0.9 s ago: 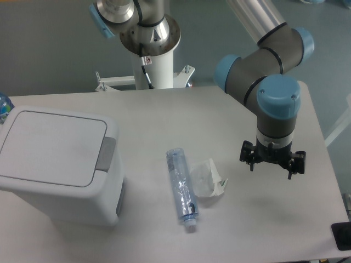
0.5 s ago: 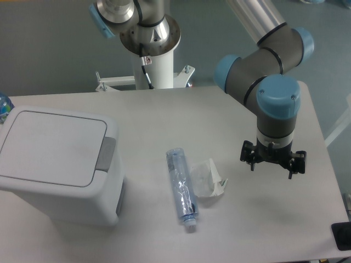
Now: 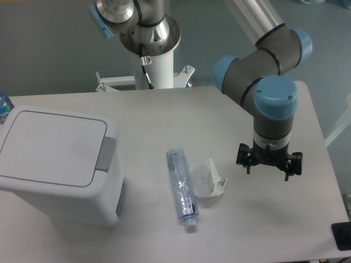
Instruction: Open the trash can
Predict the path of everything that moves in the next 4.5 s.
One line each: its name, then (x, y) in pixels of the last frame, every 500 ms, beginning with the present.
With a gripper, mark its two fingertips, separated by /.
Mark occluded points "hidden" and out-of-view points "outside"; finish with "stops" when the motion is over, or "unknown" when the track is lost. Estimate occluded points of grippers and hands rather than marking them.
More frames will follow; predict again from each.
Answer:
white trash can lid: (53, 148) (53, 148) (53, 148) (53, 148) (53, 148) (53, 148) (30, 127) (14, 123) (7, 126) (7, 126)
gripper: (287, 176)/(252, 170) (277, 180)/(242, 181) (263, 186)/(227, 187) (219, 171)/(182, 170) (174, 159)/(131, 155) (156, 163)/(115, 157) (152, 164)/(112, 158) (152, 164)/(112, 158) (199, 163)/(158, 161) (265, 177)/(228, 174)

